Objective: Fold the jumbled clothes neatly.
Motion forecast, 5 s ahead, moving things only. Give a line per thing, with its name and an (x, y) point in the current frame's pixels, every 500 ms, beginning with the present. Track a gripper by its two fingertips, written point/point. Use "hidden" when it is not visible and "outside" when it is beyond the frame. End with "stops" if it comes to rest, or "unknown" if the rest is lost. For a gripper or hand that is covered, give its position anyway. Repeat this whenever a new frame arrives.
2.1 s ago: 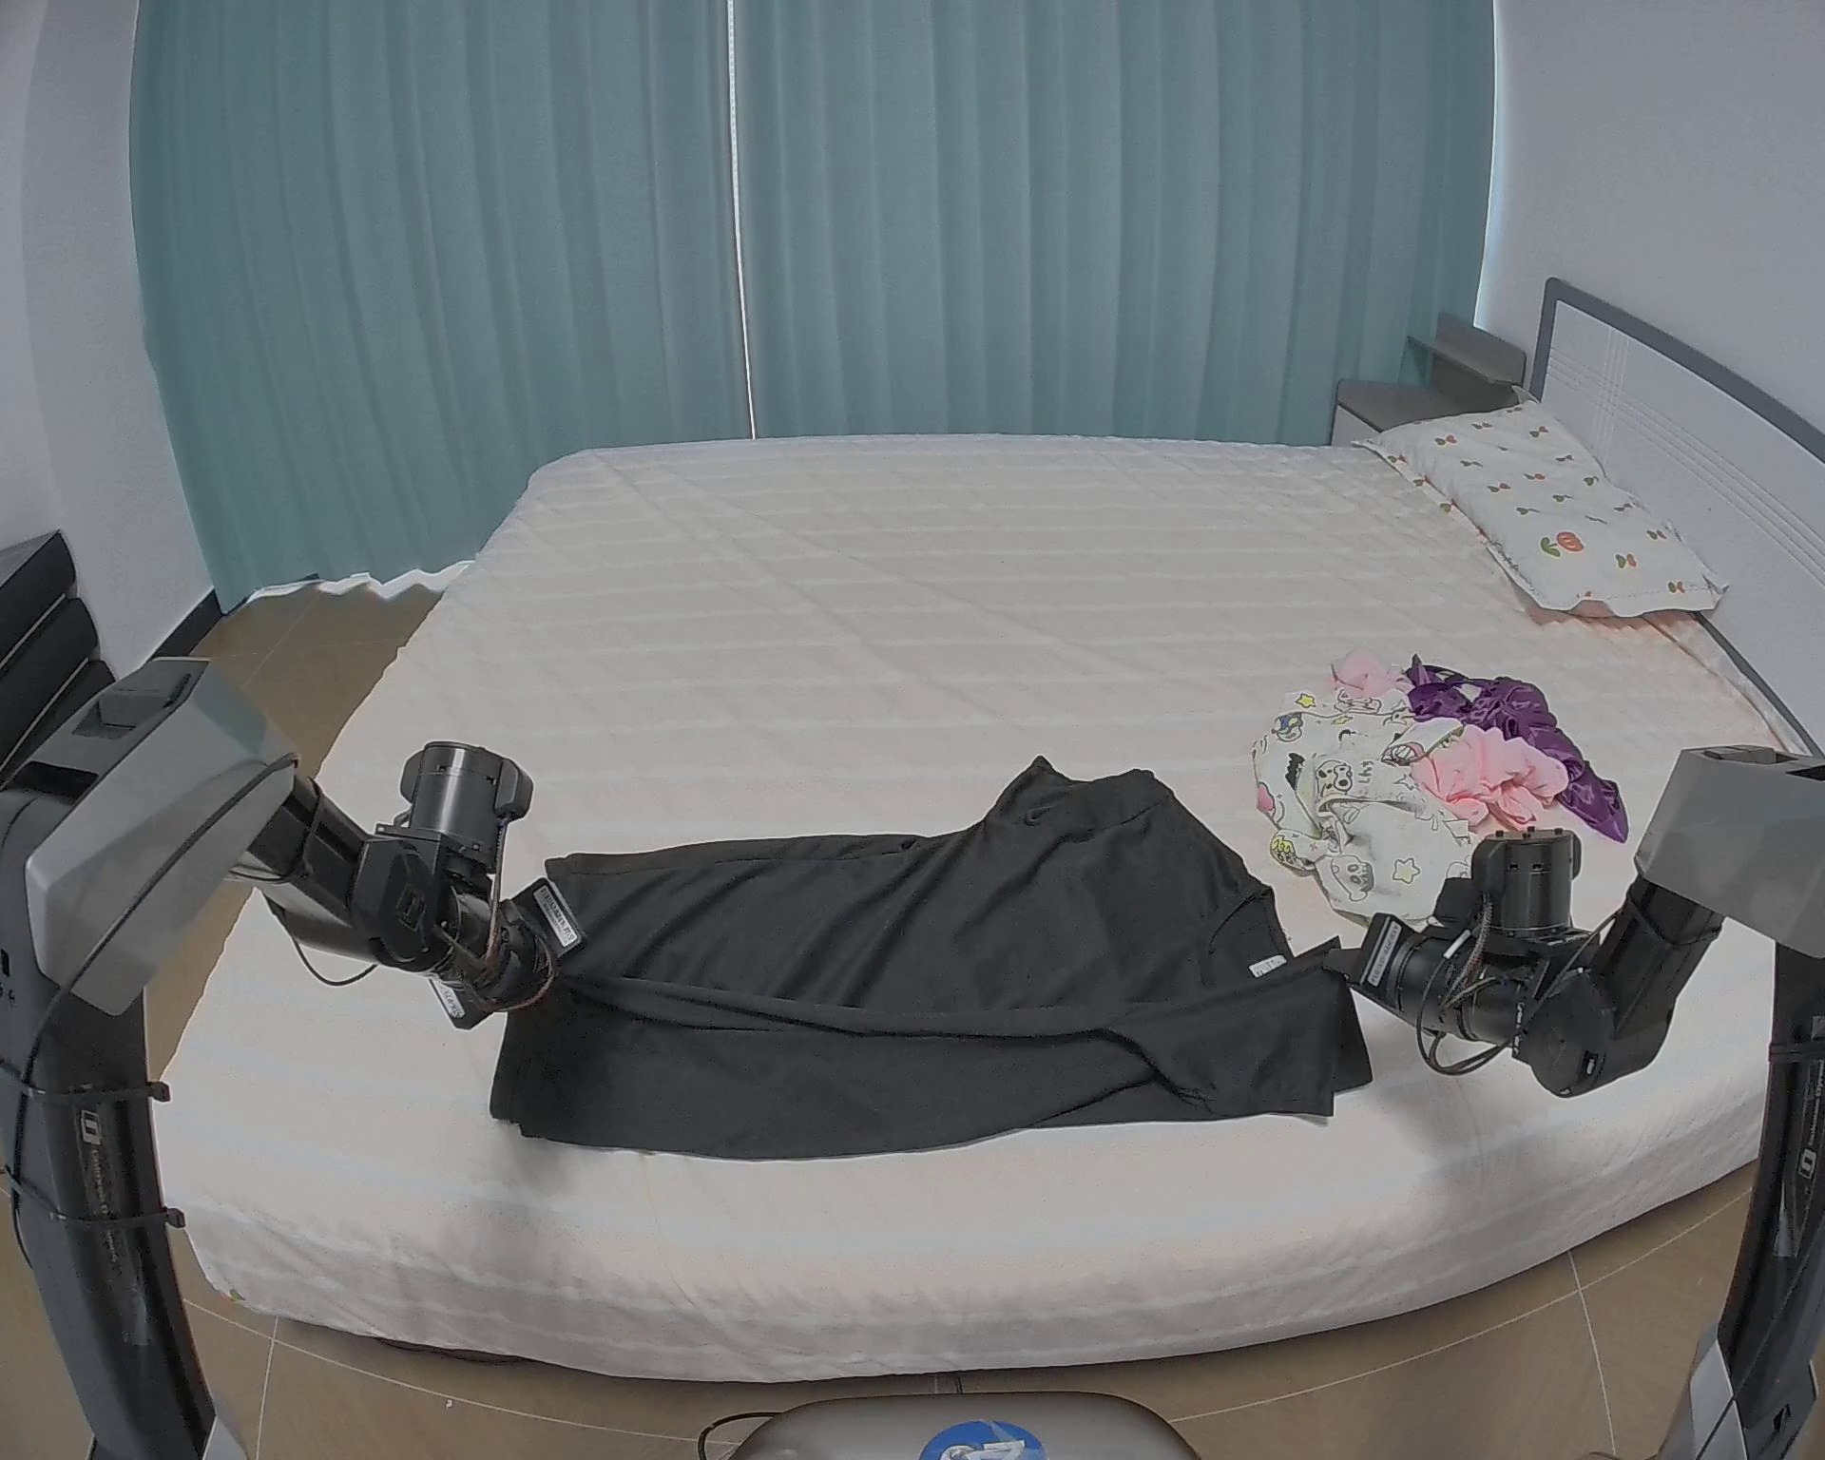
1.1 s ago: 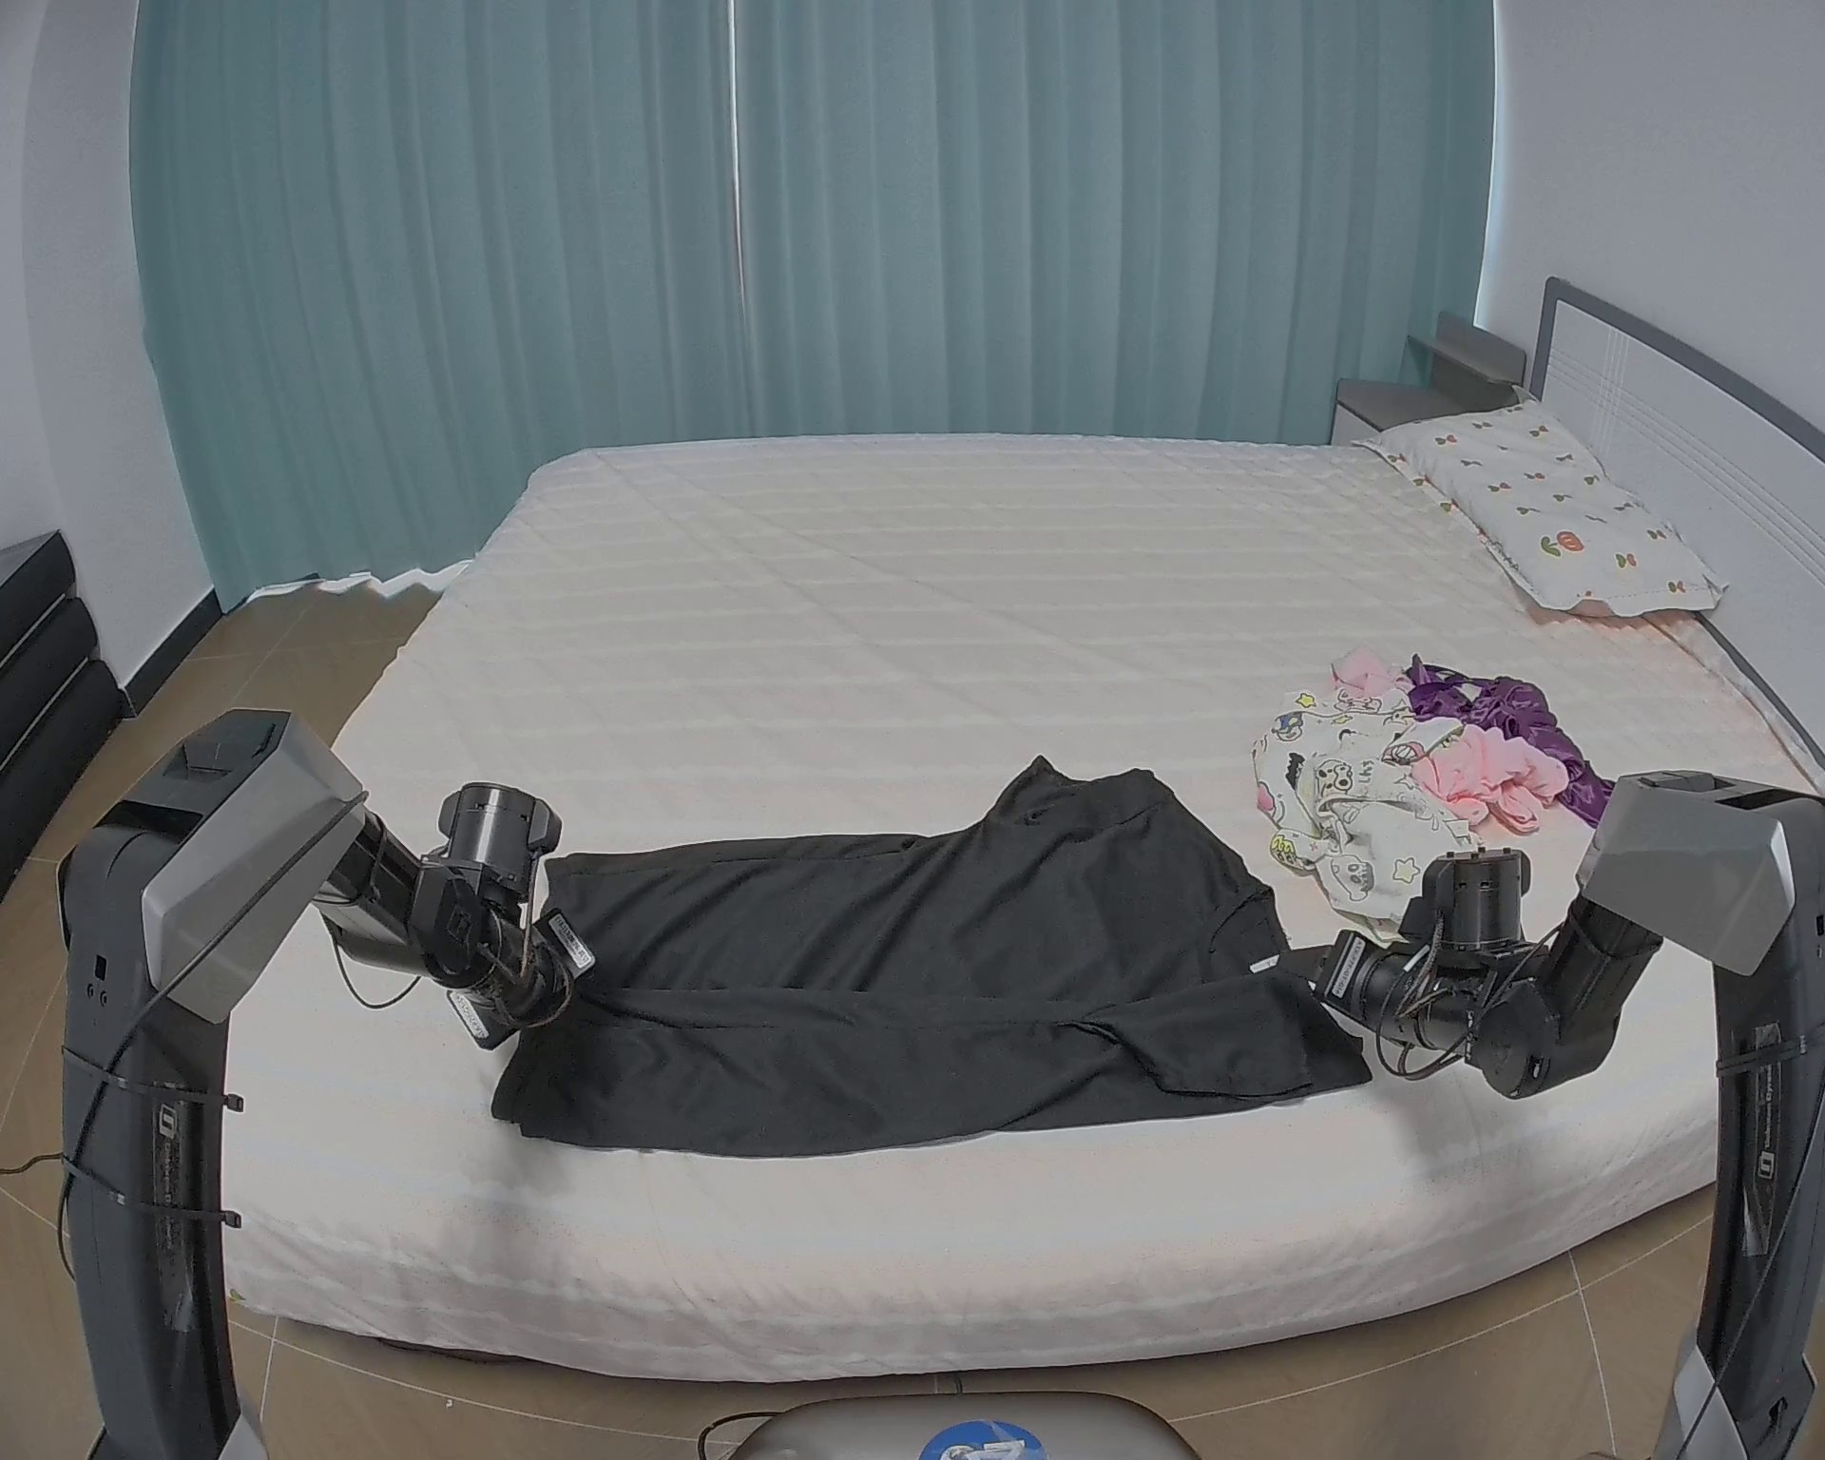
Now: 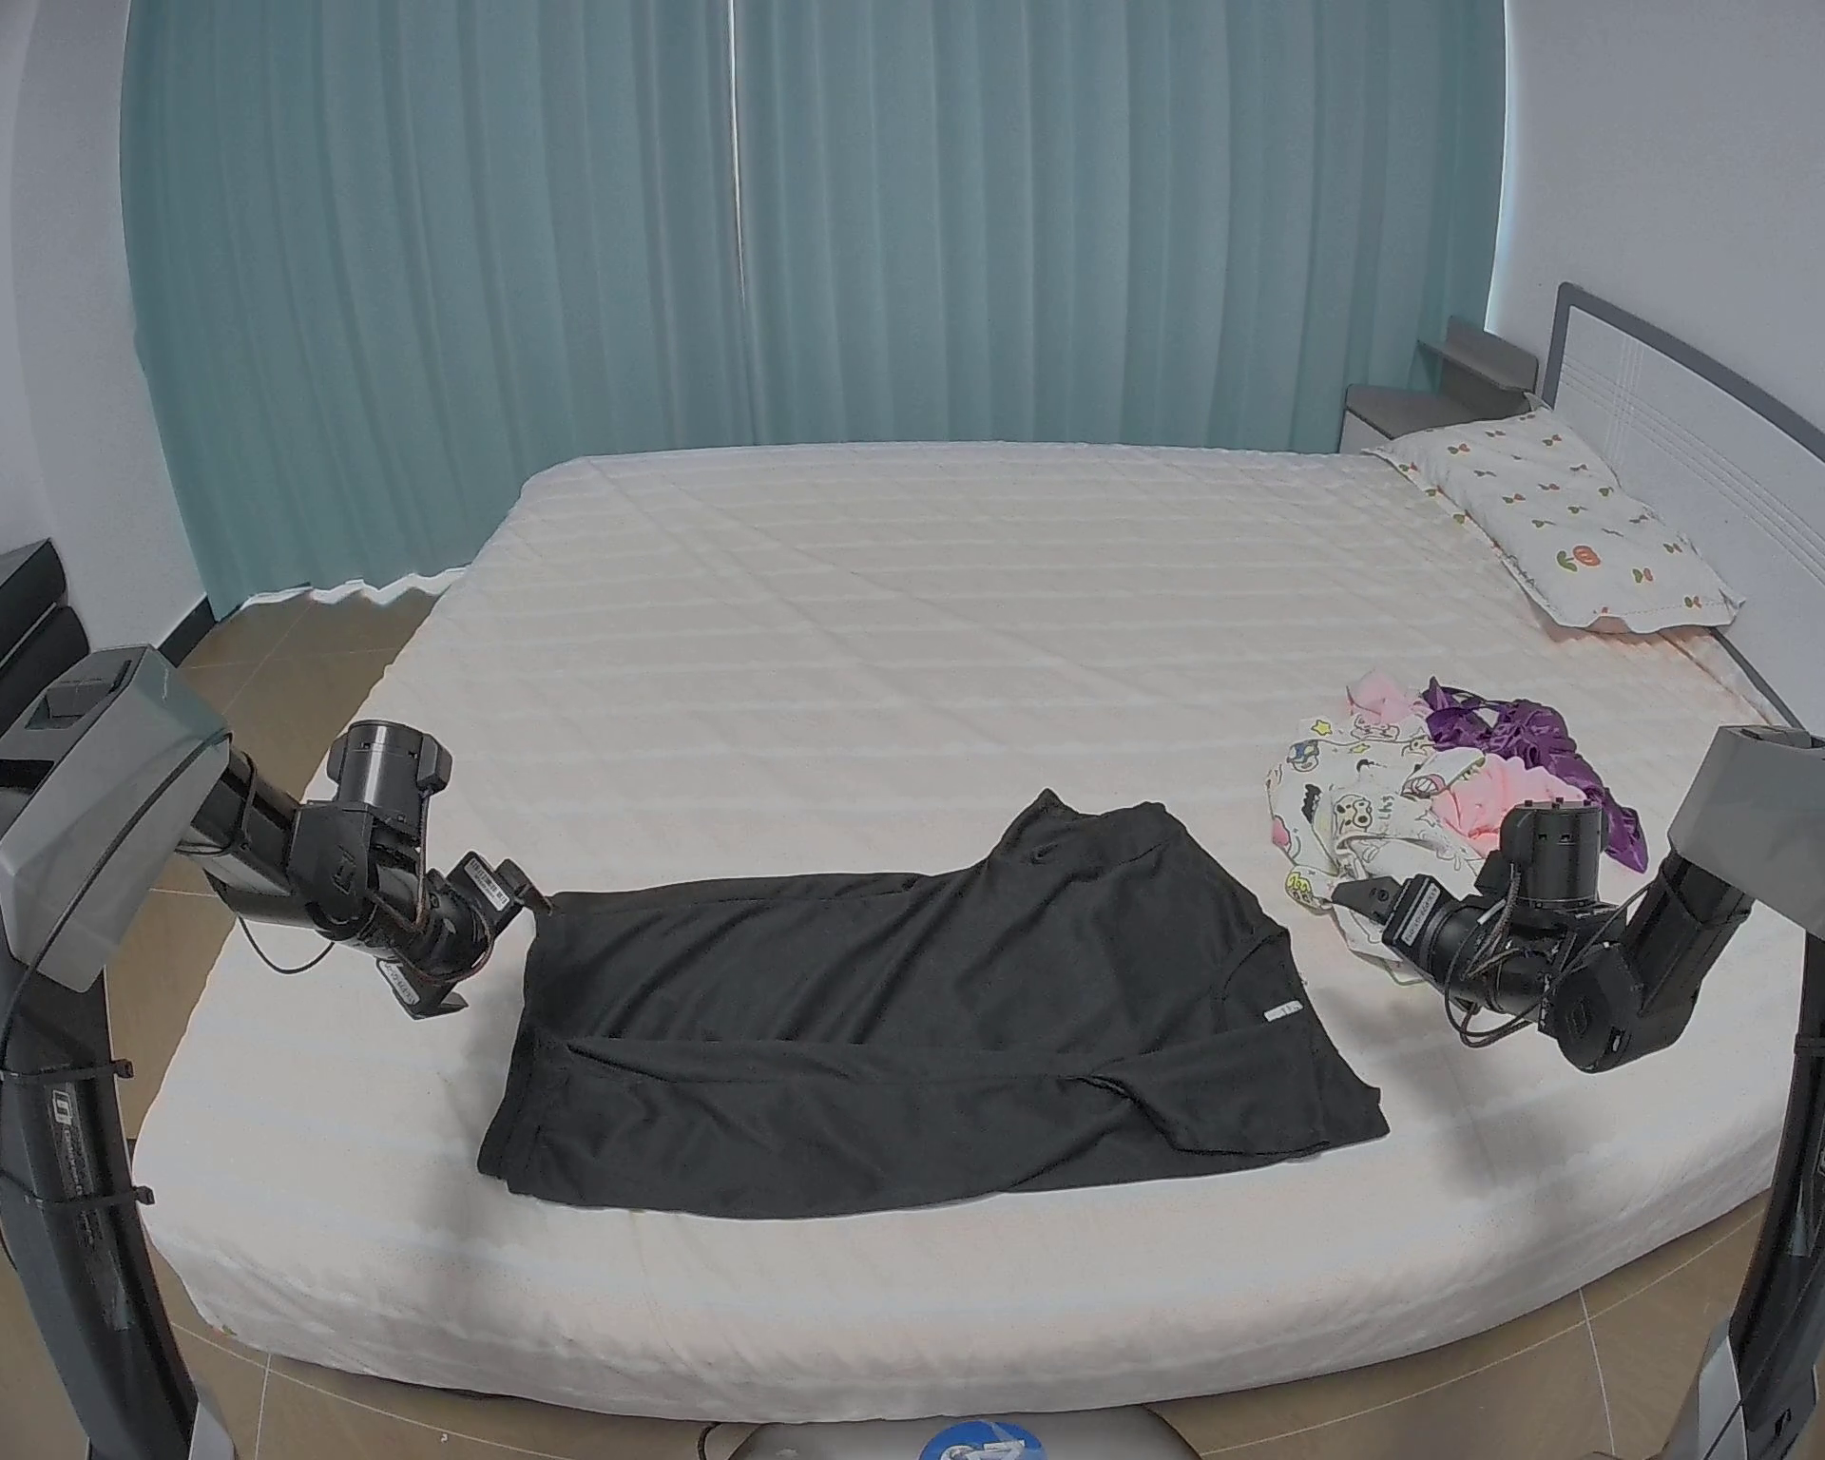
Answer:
robot's left gripper: (467, 996)/(547, 908) (494, 952)/(577, 878) (519, 916)/(597, 853) (559, 915)/(563, 912) (540, 899)/(545, 895) (546, 902)/(551, 898) (544, 896)/(549, 892) (536, 888)/(541, 884) (507, 850)/(511, 846) (502, 851)/(506, 847) (482, 865)/(538, 810)
robot's right gripper: (1341, 888)/(1415, 951) (1328, 899)/(1403, 961) (1316, 908)/(1393, 968) (1284, 855)/(1360, 914) (1203, 810)/(1287, 855) (1154, 829)/(1239, 861) (1149, 841)/(1227, 869) (1204, 839)/(1209, 841) (1208, 818)/(1213, 820) (1171, 802)/(1250, 842) (1219, 825)/(1302, 870)

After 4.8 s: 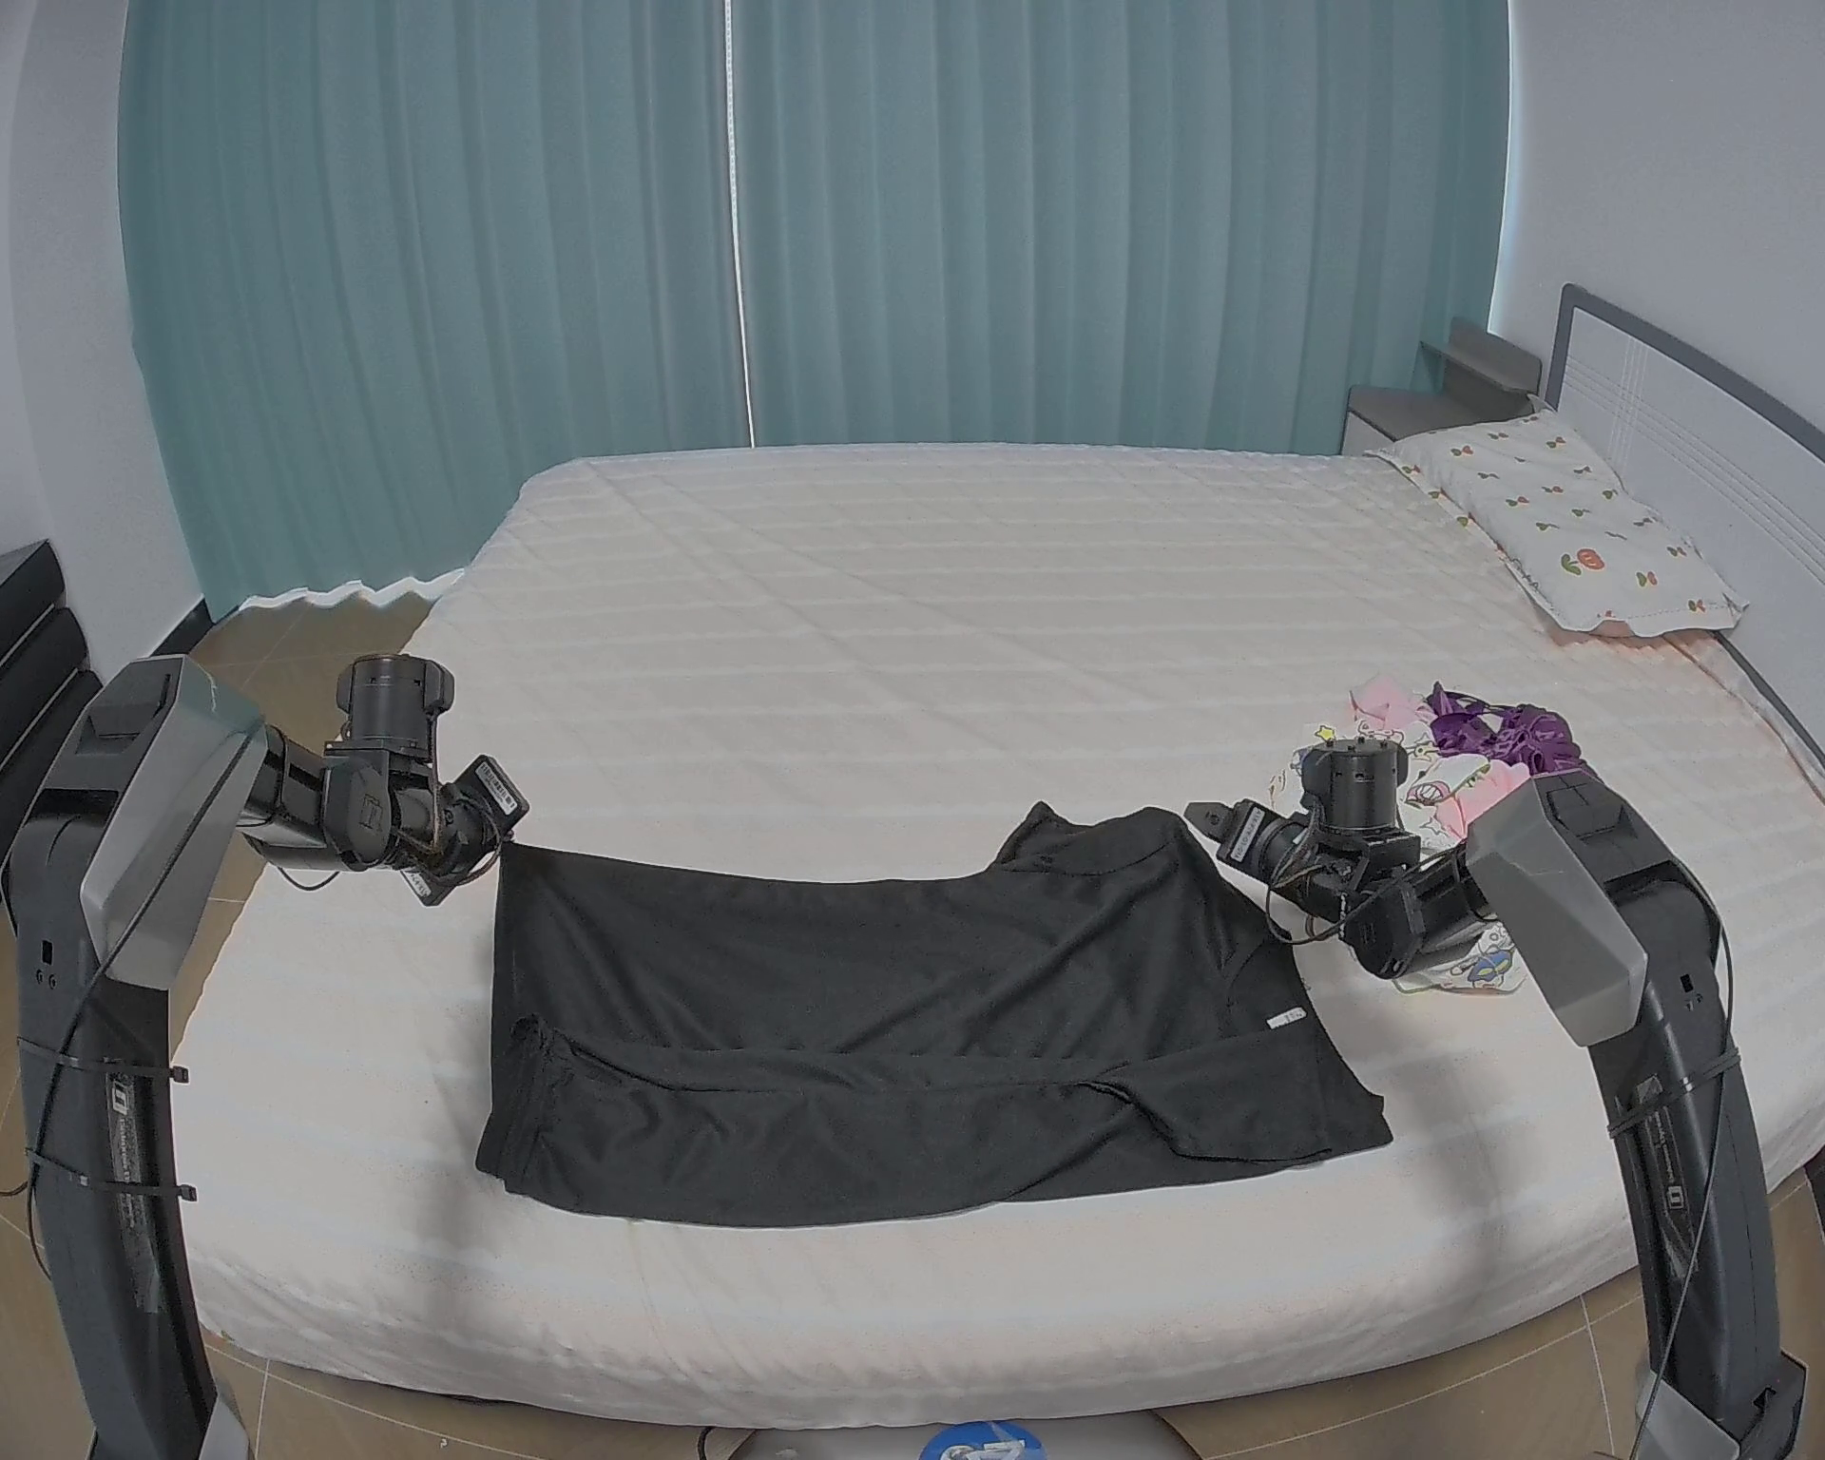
robot's left gripper: (503, 839)/(511, 831) (463, 891)/(537, 813) (458, 1059)/(535, 976) (503, 1172)/(594, 1095) (513, 1157)/(604, 1081) (553, 1115)/(561, 1109) (540, 1106)/(545, 1101) (537, 1106)/(542, 1102) (537, 1107)/(542, 1103) (515, 1107)/(520, 1103) (491, 1147)/(496, 1143)
robot's right gripper: (1201, 806)/(1283, 850) (1247, 843)/(1327, 902) (1296, 907)/(1367, 990) (1307, 984)/(1372, 1078) (1308, 1007)/(1373, 1099) (1284, 1060)/(1358, 1145) (1247, 1048)/(1322, 1131) (1235, 1040)/(1311, 1120) (1281, 1075)/(1286, 1080) (1306, 1081)/(1311, 1086) (1314, 1112)/(1319, 1116)

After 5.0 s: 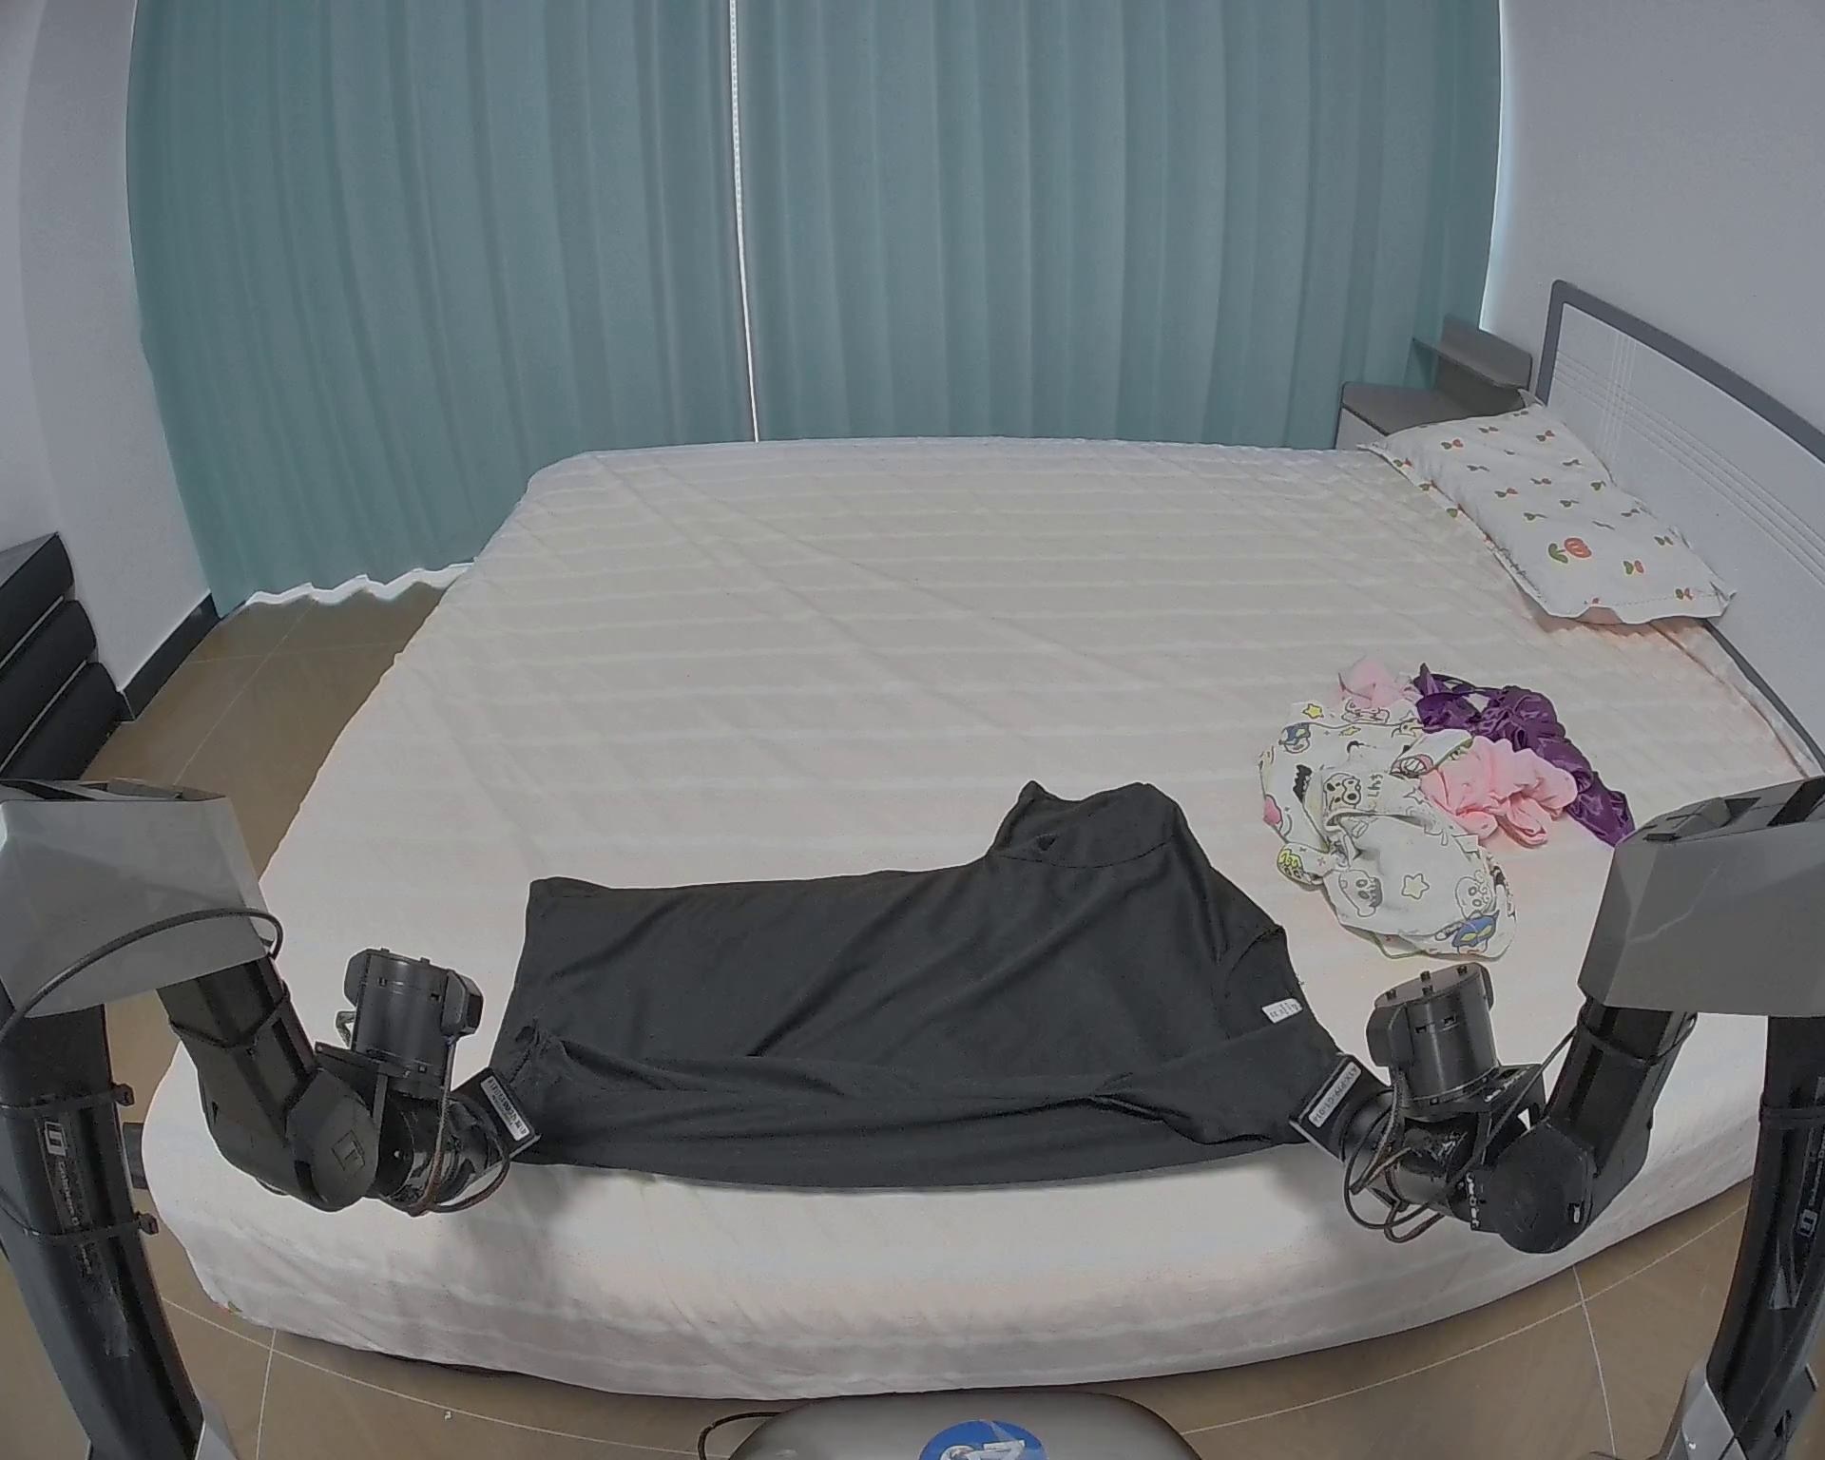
black T-shirt: (930, 1018) (925, 1036) (920, 1054) stops
robot's left gripper: (491, 1147)/(496, 1143) (480, 1202)/(486, 1199) (438, 1231)/(545, 1184) (452, 1121)/(546, 1056) (484, 1074)/(585, 1040) (516, 1088)/(578, 1067) (509, 1090)/(514, 1088) (479, 1081)/(485, 1078) stops
robot's right gripper: (1314, 1112)/(1319, 1116) (1318, 1151)/(1323, 1155) (1268, 1142)/(1347, 1193) (1292, 1091)/(1387, 1154) (1286, 1112)/(1384, 1165) (1285, 1116)/(1382, 1168) (1292, 1121)/(1390, 1170) (1274, 1092)/(1368, 1136) (1248, 1038)/(1339, 1084) (1243, 1047)/(1326, 1080) (1297, 1058)/(1302, 1060)

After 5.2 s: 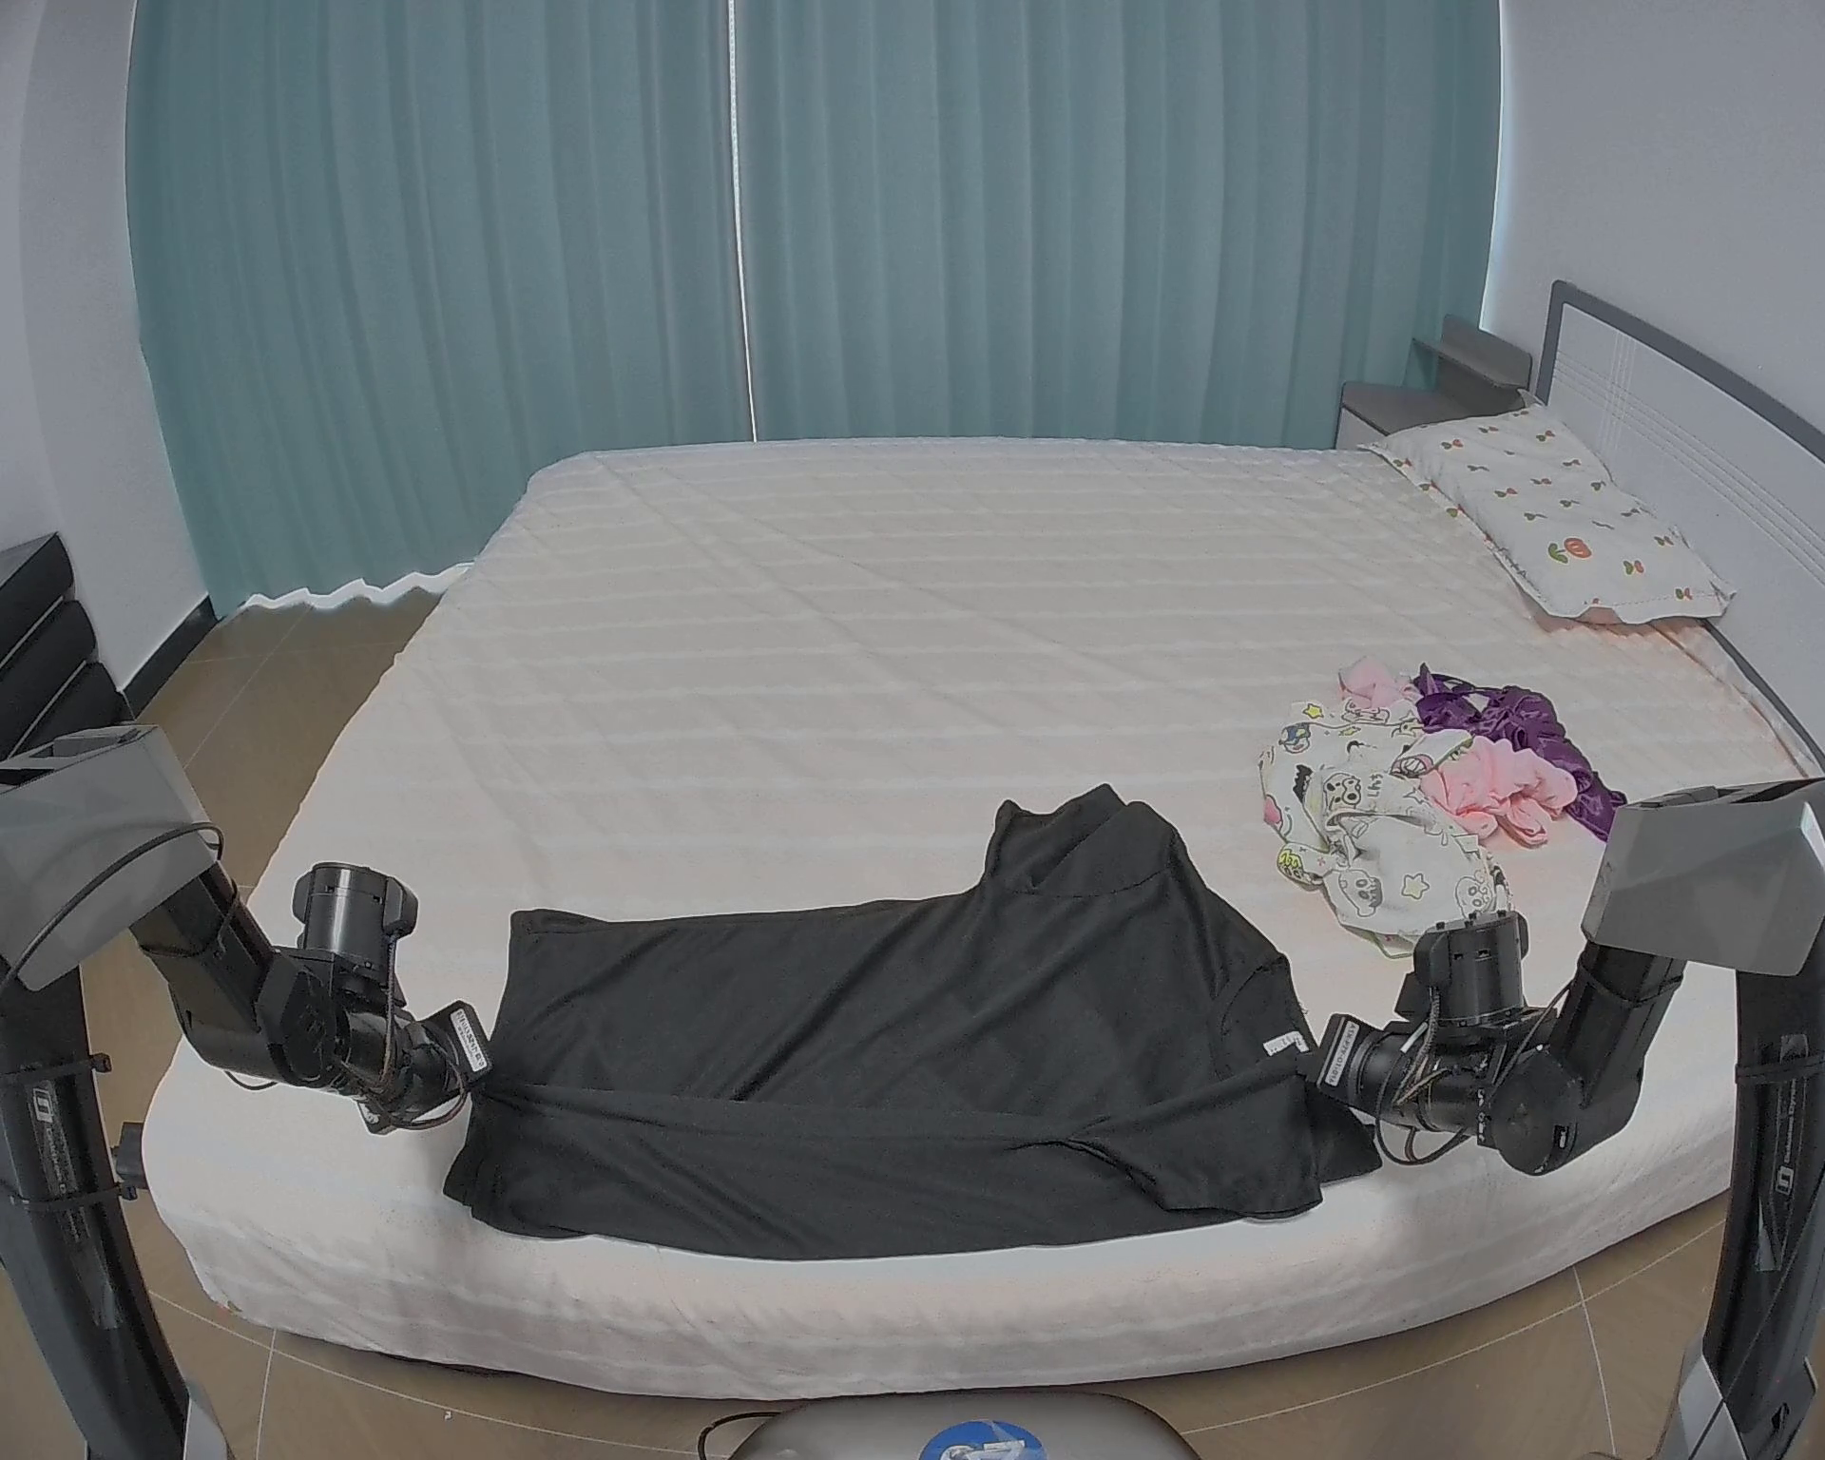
robot's left gripper: (472, 1084)/(477, 1081) (475, 1089)/(480, 1086) (481, 1083)/(486, 1080) (452, 1107)/(526, 1068) (419, 1044)/(510, 984) (421, 983)/(507, 918) (470, 930)/(552, 868) (533, 940)/(554, 925) (537, 948)/(542, 944) (539, 937)/(544, 933) (519, 925)/(524, 921)
robot's right gripper: (1316, 1054)/(1321, 1056) (1333, 1039)/(1338, 1041) (1323, 1033)/(1327, 1035) (1293, 1039)/(1325, 1055) (1269, 956)/(1355, 1003) (1259, 944)/(1346, 990) (1257, 946)/(1344, 993) (1243, 930)/(1330, 976) (1187, 860)/(1276, 898) (1141, 862)/(1226, 889) (1195, 871)/(1200, 873)

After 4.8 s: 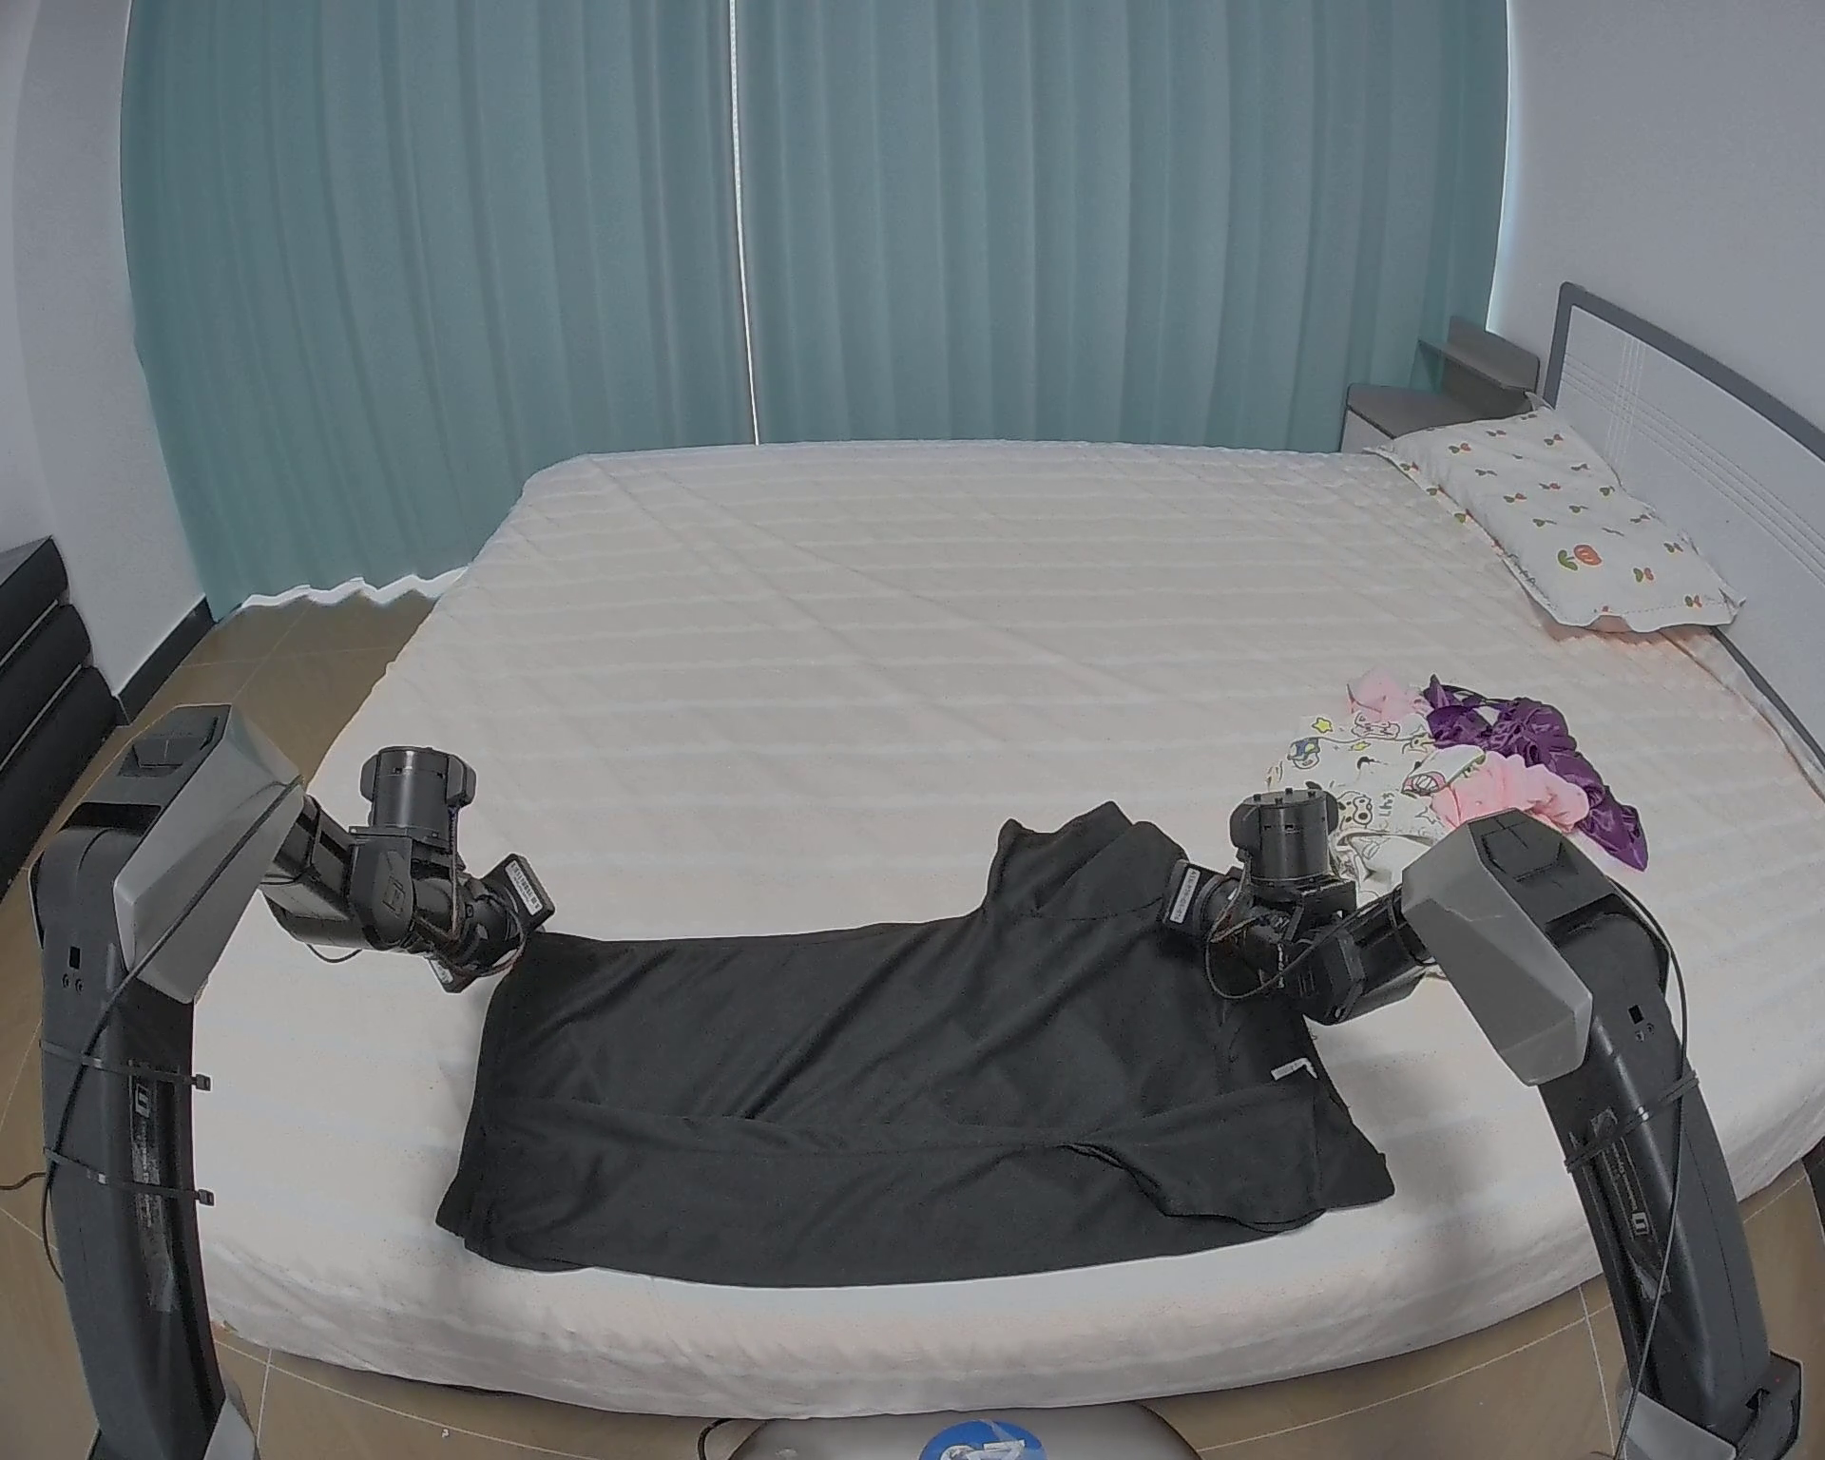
black T-shirt: (927, 1086) (921, 1075) (912, 1061) (906, 1057) (900, 1053) (903, 1071) (909, 1095) (914, 1117) stops
robot's left gripper: (534, 934)/(539, 929) (505, 906)/(510, 902) (478, 884)/(482, 879) (468, 886)/(473, 881) (445, 869)/(449, 863) (452, 881)/(457, 877) (456, 936)/(460, 931) (460, 1033)/(465, 1029) (446, 1085)/(455, 1080) (412, 1109)/(486, 1037) (415, 1073)/(470, 978)
robot's right gripper: (1187, 881)/(1193, 883) (1203, 845)/(1208, 847) (1220, 845)/(1224, 847) (1217, 844)/(1222, 847) (1228, 843)/(1233, 845) (1231, 851)/(1236, 853) (1250, 920)/(1255, 922) (1256, 1019)/(1262, 1020) (1237, 1046)/(1290, 1048) (1233, 984)/(1329, 999) (1165, 933)/(1254, 971)

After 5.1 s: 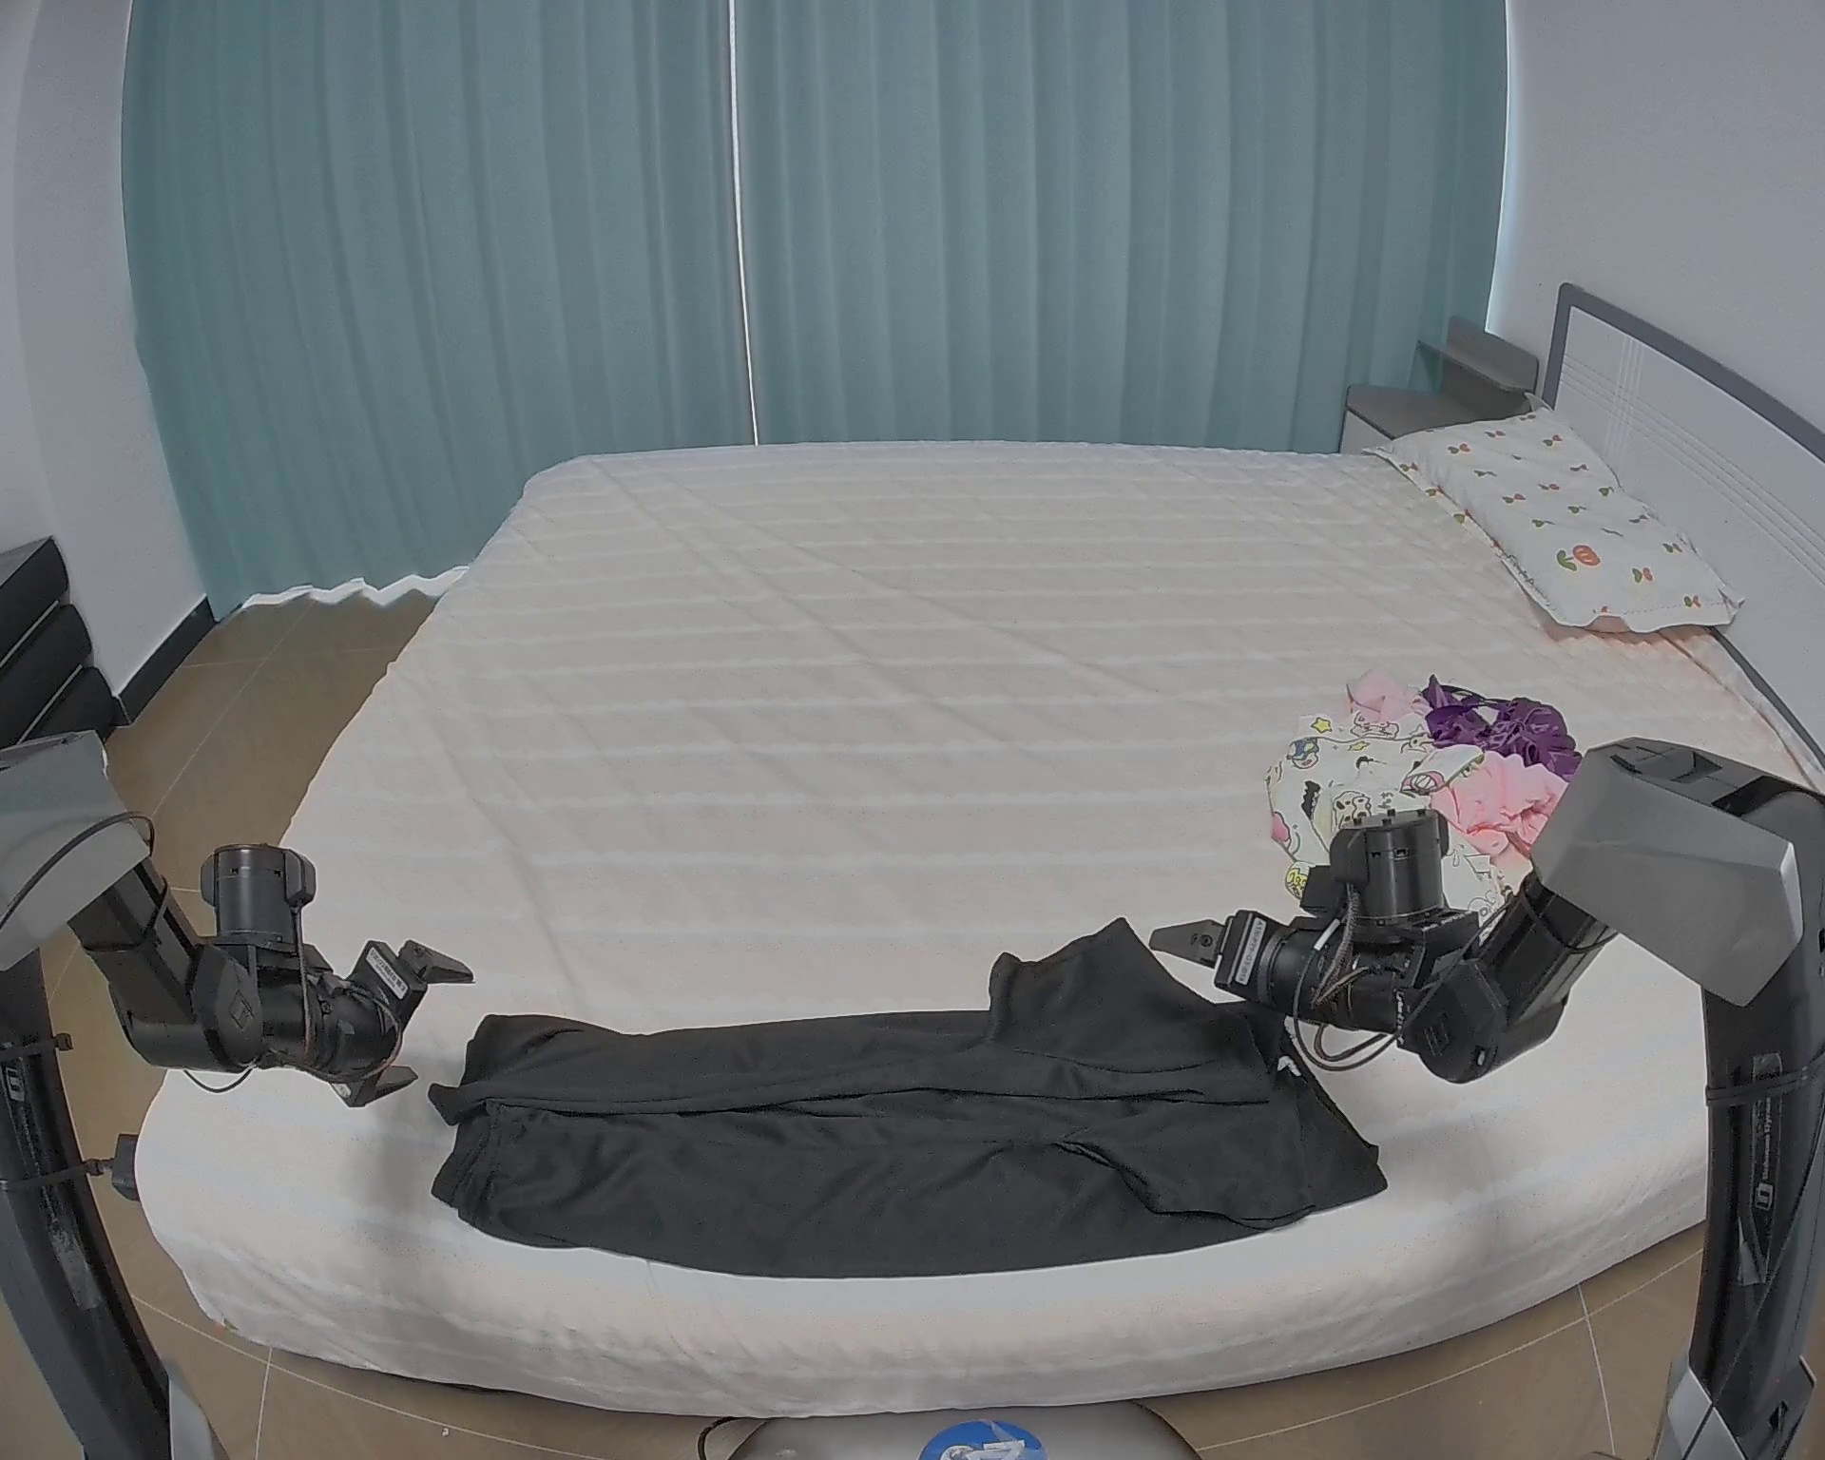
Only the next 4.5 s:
robot's left gripper: (414, 1069)/(467, 974) (411, 1071)/(464, 975) (411, 1072)/(464, 976) (411, 1073)/(465, 977) (400, 1042)/(456, 947) (445, 1009)/(528, 943) (482, 1041)/(537, 1009) (486, 1002)/(491, 998) (435, 1023)/(511, 950) (426, 1102)/(497, 1014)
robot's right gripper: (1155, 932)/(1243, 971) (1158, 996)/(1214, 1017) (1220, 1034)/(1225, 1036) (1251, 1084)/(1257, 1085) (1216, 1057)/(1310, 1082) (1243, 1029)/(1333, 1062) (1253, 1033)/(1341, 1069) (1251, 1038)/(1339, 1075) (1258, 1026)/(1344, 1074) (1283, 1008)/(1359, 1091)

